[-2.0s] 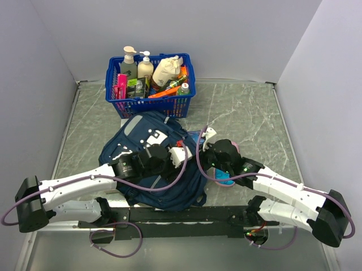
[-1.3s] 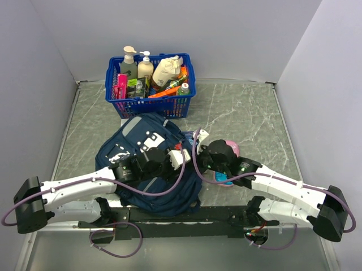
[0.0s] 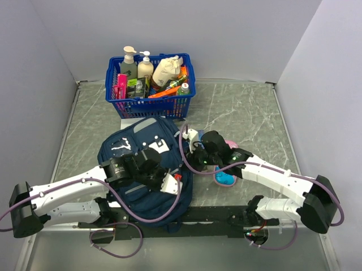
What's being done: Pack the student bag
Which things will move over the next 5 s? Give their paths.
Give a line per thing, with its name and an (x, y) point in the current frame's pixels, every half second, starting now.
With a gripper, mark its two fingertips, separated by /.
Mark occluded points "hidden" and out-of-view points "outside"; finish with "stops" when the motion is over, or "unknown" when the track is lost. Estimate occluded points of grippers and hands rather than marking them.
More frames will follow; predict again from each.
navy blue backpack: (146, 171) (143, 177) (142, 178) (142, 178) (141, 178) (143, 175) (147, 170) (152, 168) (157, 167) stops
robot's left gripper: (171, 186)/(171, 186) (157, 192)/(157, 193) (157, 192)/(157, 192) (156, 191)/(156, 191) (155, 188)/(155, 188) (159, 184)/(159, 184) (168, 176)/(168, 176) (177, 165)/(177, 165) (182, 154)/(182, 154) (186, 141)/(186, 141) (183, 141)/(183, 141)
robot's right gripper: (182, 167)/(183, 164) (183, 151)/(192, 143) (182, 167)/(188, 155) (177, 170)/(180, 162) (176, 168)/(176, 167) (181, 167)/(181, 167) (185, 178)/(185, 178) (181, 181)/(181, 181) (170, 183)/(170, 183) (156, 183)/(156, 183) (149, 178)/(149, 178)

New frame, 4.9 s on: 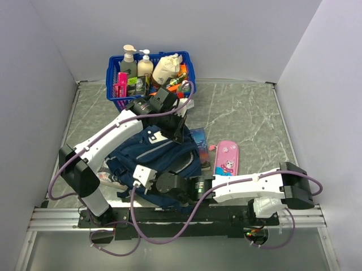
pink and blue pencil case: (226, 163) (226, 163) (226, 163) (226, 163) (226, 163) (223, 162) (218, 161) (215, 161) (212, 161) stops
robot's left gripper: (183, 142)/(183, 142) (183, 132)/(183, 132) (186, 136)/(186, 136) (176, 137)/(176, 137) (175, 139)/(175, 139) stops
robot's right gripper: (147, 179)/(147, 179) (160, 177)/(160, 177) (151, 192)/(160, 170) (207, 142)/(226, 140) (225, 155)/(241, 163) (224, 154)/(236, 164) (218, 151)/(226, 160) (219, 151)/(225, 157) (211, 155)/(215, 158) (206, 156)/(218, 159) (199, 159)/(215, 159)

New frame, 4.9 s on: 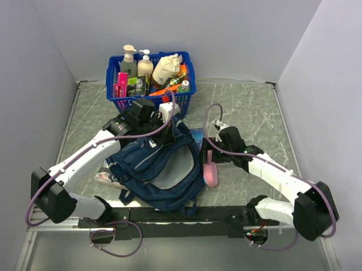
navy blue backpack: (158, 166) (157, 166) (157, 166) (157, 166) (157, 166) (157, 166) (157, 164) (159, 164) (160, 162) (162, 160) (165, 158)
pink and blue pencil case: (210, 162) (212, 161) (219, 159) (223, 159) (218, 159) (204, 158) (196, 176) (179, 161) (172, 156) (171, 154) (175, 153)
robot's left gripper: (175, 142)/(175, 142) (175, 142)/(175, 142) (175, 142)/(175, 142) (175, 141)/(175, 141) (175, 141)/(175, 141) (175, 139)/(175, 139) (178, 131)/(178, 131) (183, 137)/(183, 137) (183, 133)/(183, 133) (180, 127)/(180, 127) (183, 126)/(184, 126)
robot's right gripper: (198, 158)/(214, 158) (204, 161)/(217, 161) (213, 156)/(222, 157) (219, 161)/(227, 162) (218, 155)/(222, 156) (203, 161)/(205, 161) (196, 177)/(197, 179) (176, 158)/(178, 160) (160, 147)/(167, 154) (173, 153)/(186, 154) (182, 164)/(194, 155)

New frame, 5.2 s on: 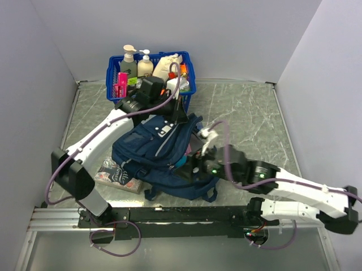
navy blue backpack: (166, 158) (170, 154) (175, 150) (176, 150) (176, 150) (177, 150) (177, 151) (179, 153) (180, 155) stops
robot's left gripper: (189, 121)/(189, 121) (197, 115)/(197, 115) (201, 114)/(201, 114) (201, 113)/(201, 113) (202, 114)/(202, 114) (202, 114)/(202, 114) (197, 115)/(203, 117) (173, 125)/(182, 137) (180, 149)/(182, 167) (187, 160)/(187, 163) (183, 166)/(183, 167)
robot's right gripper: (174, 171)/(187, 162) (174, 168)/(190, 162) (178, 167)/(195, 162) (187, 170)/(201, 168) (185, 166)/(195, 164) (188, 164)/(197, 163) (193, 164)/(195, 164) (196, 169)/(198, 168) (192, 172)/(194, 171) (193, 172)/(195, 171) (210, 172)/(210, 172)

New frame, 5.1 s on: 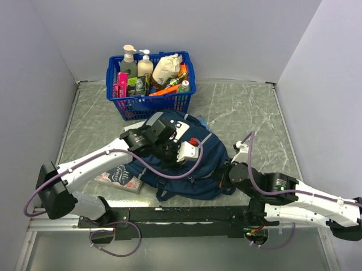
robot's left gripper: (181, 168)/(181, 168) (194, 151)/(194, 151) (195, 151)/(195, 151) (196, 151)/(196, 151) (198, 150)/(198, 150) (198, 150)/(199, 150) (199, 149)/(199, 150) (199, 149)/(199, 149) (198, 150)/(198, 150) (189, 159)/(190, 159) (196, 154)/(196, 154)
robot's right gripper: (213, 174)/(213, 174) (202, 172)/(215, 170) (203, 168)/(214, 166) (201, 167)/(213, 166) (200, 168)/(212, 167) (206, 169)/(217, 169) (203, 165)/(213, 165) (202, 163)/(206, 163) (209, 166)/(209, 166) (215, 171)/(215, 171) (202, 171)/(214, 170)

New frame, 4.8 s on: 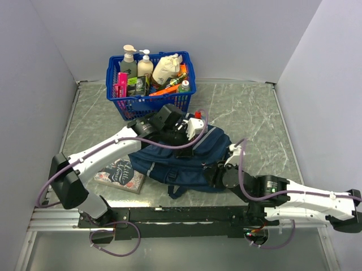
navy blue backpack: (182, 156) (183, 156) (186, 154) (186, 154) (187, 154) (187, 154) (188, 155) (188, 153) stops
robot's left gripper: (193, 155)/(193, 155) (197, 152)/(197, 153) (199, 150)/(199, 150) (200, 150)/(200, 150) (199, 150)/(199, 150) (198, 150)/(199, 150) (194, 147)/(199, 158) (190, 160)/(190, 168) (189, 170)/(188, 179) (192, 172)/(192, 180) (193, 170)/(193, 170)
robot's right gripper: (203, 173)/(212, 172) (203, 170)/(214, 169) (204, 167)/(215, 167) (204, 169)/(214, 169) (203, 161)/(212, 161) (203, 161)/(207, 161) (208, 166)/(208, 166) (207, 172)/(207, 172) stops

